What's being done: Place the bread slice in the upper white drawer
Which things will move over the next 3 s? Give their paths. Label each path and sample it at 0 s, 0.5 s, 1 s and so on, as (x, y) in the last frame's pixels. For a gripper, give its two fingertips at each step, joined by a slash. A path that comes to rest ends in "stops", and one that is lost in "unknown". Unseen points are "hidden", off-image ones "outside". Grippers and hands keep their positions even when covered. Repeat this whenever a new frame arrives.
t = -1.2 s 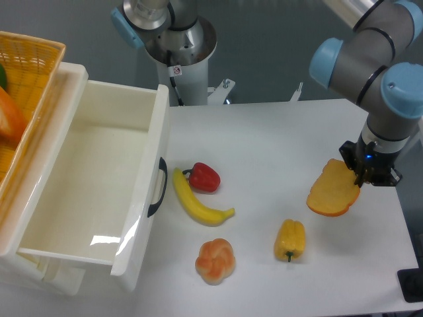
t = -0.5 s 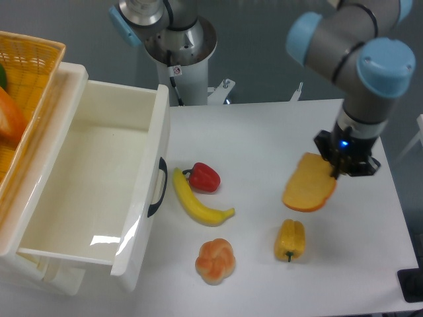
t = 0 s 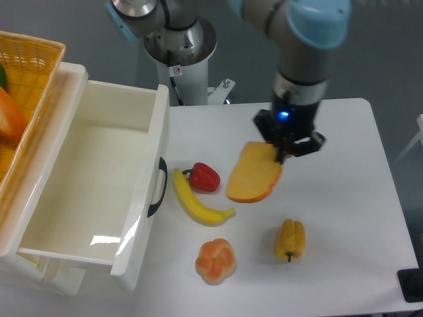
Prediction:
bread slice: (254, 173) (193, 169) (150, 170) (129, 175) (109, 181) stops
gripper: (280, 159)/(280, 159) (221, 153)/(221, 153) (165, 151)/(165, 151) (148, 156)/(122, 142) (172, 155)/(133, 135) (275, 160)/(238, 143) (330, 181)/(297, 159)

